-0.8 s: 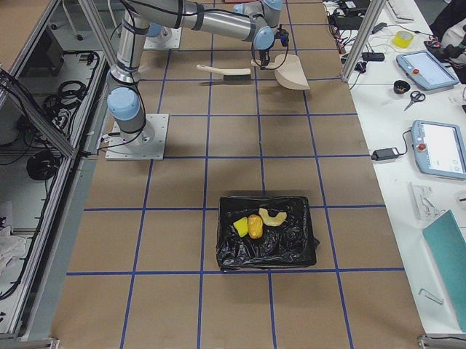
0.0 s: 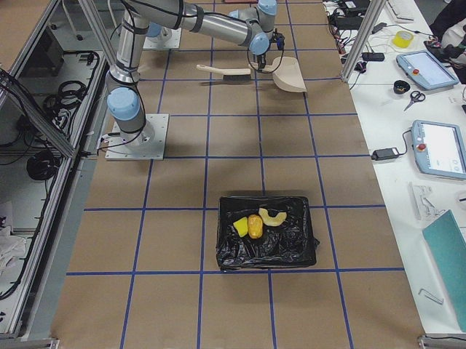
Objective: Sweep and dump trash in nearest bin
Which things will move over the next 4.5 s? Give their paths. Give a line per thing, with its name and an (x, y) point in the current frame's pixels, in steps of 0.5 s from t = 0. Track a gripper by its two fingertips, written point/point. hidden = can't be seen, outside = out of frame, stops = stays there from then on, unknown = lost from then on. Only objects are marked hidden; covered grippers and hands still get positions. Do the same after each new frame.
robot's right gripper: (259, 67)/(259, 72) (258, 68)/(259, 72) (258, 68)/(258, 72) (256, 68)/(256, 72) (255, 68)/(256, 72) (256, 64)/(257, 72) (258, 58)/(259, 69) (265, 51)/(266, 64) (263, 53)/(265, 67) (254, 51)/(255, 65)

